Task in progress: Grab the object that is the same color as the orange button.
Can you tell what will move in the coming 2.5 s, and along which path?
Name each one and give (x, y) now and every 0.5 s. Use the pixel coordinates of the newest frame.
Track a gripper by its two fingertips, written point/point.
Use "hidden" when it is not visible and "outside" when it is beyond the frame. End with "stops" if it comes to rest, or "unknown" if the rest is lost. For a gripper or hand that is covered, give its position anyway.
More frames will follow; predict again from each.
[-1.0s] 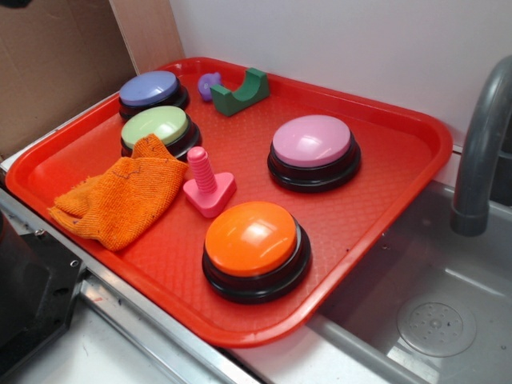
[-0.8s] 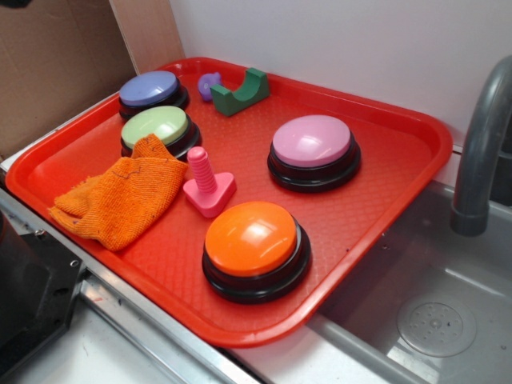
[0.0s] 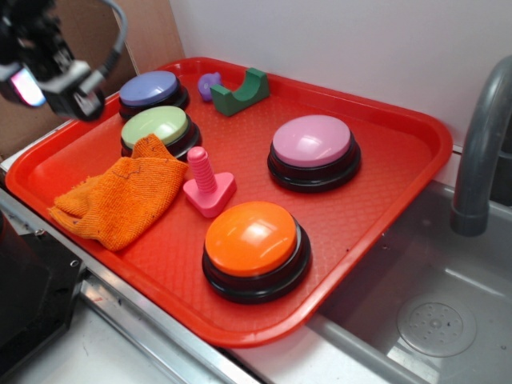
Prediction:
orange cloth: (120, 195) (120, 195) (119, 197) (121, 196) (123, 181) (127, 147)
robot's right gripper: (48, 110)/(95, 120) (96, 184)/(140, 198) (109, 201)/(149, 216) (116, 202)/(143, 212) (109, 198)/(124, 203) (112, 150)/(127, 154)

